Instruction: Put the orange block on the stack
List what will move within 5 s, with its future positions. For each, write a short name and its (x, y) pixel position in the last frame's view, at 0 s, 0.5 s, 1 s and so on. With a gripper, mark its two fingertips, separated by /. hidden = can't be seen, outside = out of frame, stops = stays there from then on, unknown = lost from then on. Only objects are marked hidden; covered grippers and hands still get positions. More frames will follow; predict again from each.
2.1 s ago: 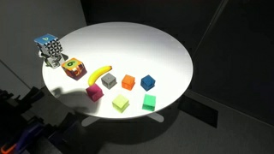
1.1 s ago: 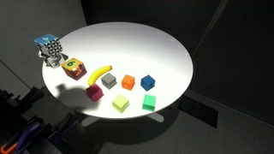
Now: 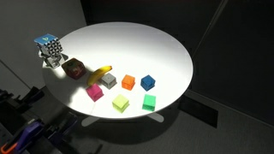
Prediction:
gripper: outside outside outside outside outside outside (65, 12)/(48, 8) (74, 25)/(58, 22) (74, 36)/(62, 33) (71, 44)/(59, 41) (70, 45)/(58, 42)

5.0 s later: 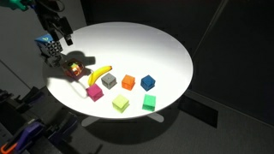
orange multicoloured number block: (75, 69) (75, 69) (75, 69) (75, 69) (75, 69) (75, 69) (75, 69) (75, 69) (76, 69) (77, 68) (77, 64)
gripper: (70, 45)/(58, 42) (71, 47)/(58, 44) (74, 52)/(61, 48) (74, 58)/(61, 53) (73, 63)/(60, 58) (75, 65)/(62, 60) (77, 67)/(64, 62) (76, 70)/(64, 65) (76, 70)/(66, 66) (74, 67)/(70, 66) (71, 61)/(70, 61)

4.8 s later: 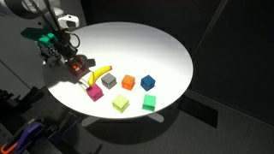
orange multicoloured number block: (77, 66) (76, 60) (72, 50) (66, 37) (56, 28) (47, 27) (41, 28) (38, 29) (36, 31) (38, 33) (38, 33)
gripper: (71, 64)/(71, 64) (69, 57)/(68, 57) (66, 47)/(66, 46) (59, 33)/(59, 33) (48, 22)/(48, 22) (39, 20)/(39, 20) (33, 21)/(33, 21) (30, 22)/(30, 22) (30, 25)/(30, 25) (36, 29)/(28, 26) (41, 30)/(22, 24)

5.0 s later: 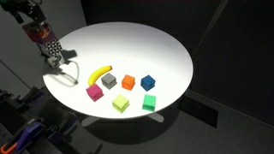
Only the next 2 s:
gripper: (41, 30)/(22, 24) (39, 29)/(21, 24) (35, 25)/(21, 18) (36, 21)/(26, 15) (25, 13)/(15, 10)

